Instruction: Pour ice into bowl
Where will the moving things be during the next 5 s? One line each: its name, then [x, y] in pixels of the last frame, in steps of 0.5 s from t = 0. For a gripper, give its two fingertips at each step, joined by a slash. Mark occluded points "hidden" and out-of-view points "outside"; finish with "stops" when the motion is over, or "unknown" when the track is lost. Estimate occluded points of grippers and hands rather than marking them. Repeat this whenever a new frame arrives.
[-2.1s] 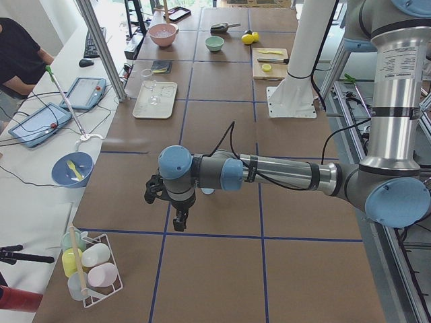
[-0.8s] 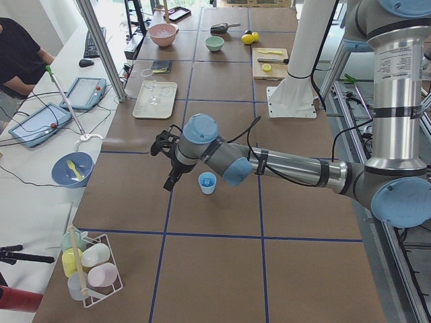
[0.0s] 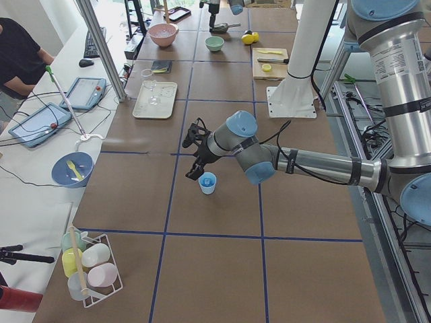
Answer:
light blue cup: [207, 183] [207, 183] [207, 183] [207, 183] [207, 183] [207, 183] [207, 183] [207, 183] [206, 183] [206, 182] [202, 173]
green bowl: [214, 44] [213, 42] [212, 41] [212, 40] [209, 51] [207, 62] [208, 72] [212, 79] [212, 82] [213, 85] [213, 91]
robot's left gripper: [187, 176]/[195, 158] [188, 171]/[194, 152] [193, 169]/[198, 151] [204, 169]/[207, 151] [213, 179]/[214, 161] [218, 196]/[219, 178] [215, 192]/[216, 175] [208, 194]/[209, 177] [206, 193]/[206, 177] [204, 192]/[206, 176] [201, 188]/[202, 177]
robot's right gripper: [212, 32]/[213, 29] [215, 41]/[217, 37] [217, 43]/[218, 42] [215, 39]/[215, 39] [207, 45]/[208, 45] [208, 61]/[208, 61] [214, 71]/[215, 71] [218, 76]/[218, 76] [219, 81]/[219, 81] stops

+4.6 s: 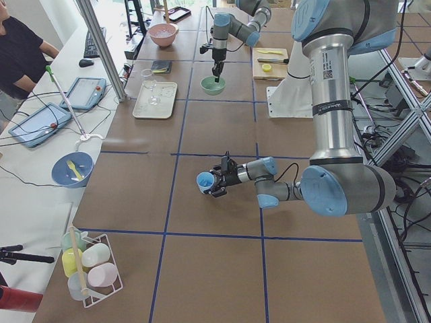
light blue cup: [206, 182] [202, 171] [198, 160] [196, 148] [194, 144] [196, 136] [200, 124] [205, 116] [208, 112] stops
green bowl: [213, 85] [213, 93] [213, 102] [214, 113] stops
robot's left gripper: [204, 192]/[205, 176] [200, 187]/[201, 175] [194, 166]/[196, 155] [192, 155]/[195, 144] [190, 149]/[194, 139] [188, 143]/[191, 136] [196, 128]/[199, 124] [205, 117]/[208, 117] [205, 110]/[208, 114] [204, 106]/[207, 114] [203, 104]/[206, 114]
robot's right gripper: [218, 82]/[218, 82] [218, 85]/[218, 85] [217, 99]/[218, 99] [218, 109]/[218, 108] [213, 104]/[216, 100] [211, 79]/[215, 75] [214, 70]/[218, 66] stops

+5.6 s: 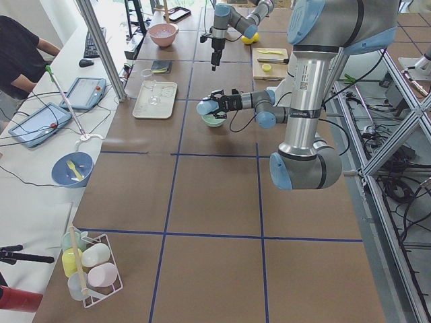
light blue cup: [207, 108] [207, 106] [207, 104] [207, 103] [207, 103] [207, 102] [204, 105] [200, 112] [196, 121] [192, 130] [190, 142]
robot's left gripper: [203, 101]/[205, 113] [202, 98]/[204, 111] [202, 97]/[204, 110] [203, 97]/[204, 110] [204, 96]/[206, 109] [203, 95]/[208, 107] [198, 102]/[206, 108] [198, 114]/[204, 112] [192, 124]/[197, 119] [189, 135]/[193, 129] [187, 151]/[191, 143]
robot's right gripper: [215, 71]/[218, 66] [214, 71]/[218, 66] [214, 71]/[218, 66] [214, 71]/[218, 66] [214, 71]/[218, 66] [215, 71]/[218, 67] [216, 73]/[220, 68] [214, 83]/[218, 78] [213, 95]/[217, 89] [214, 107]/[218, 101] [216, 112]/[219, 107]

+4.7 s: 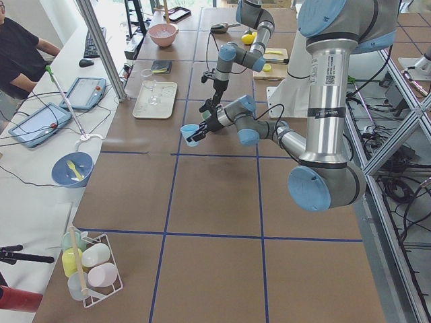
light blue cup: [191, 135] [190, 149] [190, 160] [194, 167] [198, 173] [203, 179] stops
green bowl: [214, 116] [214, 117] [212, 115] [211, 104] [211, 87] [211, 70] [211, 62] [211, 57] [211, 52] [213, 46] [216, 42]
robot's left gripper: [188, 141]/[192, 134] [186, 157]/[190, 149] [187, 165]/[191, 157] [190, 177]/[194, 166] [191, 187]/[194, 175] [199, 188]/[201, 177] [204, 190]/[206, 176] [208, 190]/[211, 174] [214, 188]/[219, 173] [221, 183]/[227, 168] [221, 182]/[227, 168]
robot's right gripper: [215, 111]/[219, 104] [217, 111]/[218, 109] [217, 109]/[217, 109] [213, 99]/[214, 99] [216, 76]/[216, 76] [215, 62]/[215, 61] [213, 53]/[213, 53] [213, 45]/[213, 45] [213, 44]/[213, 43] [214, 42]/[214, 42] [219, 35]/[219, 35]

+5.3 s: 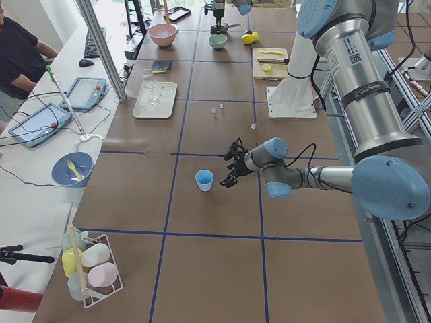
robot's left gripper: [221, 184]/[228, 169] [205, 185]/[216, 173] [188, 184]/[202, 172] [169, 197]/[185, 181] [182, 225]/[194, 204] [184, 231]/[193, 208] [181, 227]/[191, 205] [181, 226]/[191, 204] [180, 225]/[190, 202] stops
robot's right gripper: [219, 35]/[219, 32] [218, 29]/[218, 22] [218, 15]/[217, 10] [222, 8]/[221, 4] [224, 9]/[222, 5] [224, 7]/[223, 3] [224, 5]/[224, 1] [221, 2]/outside stops

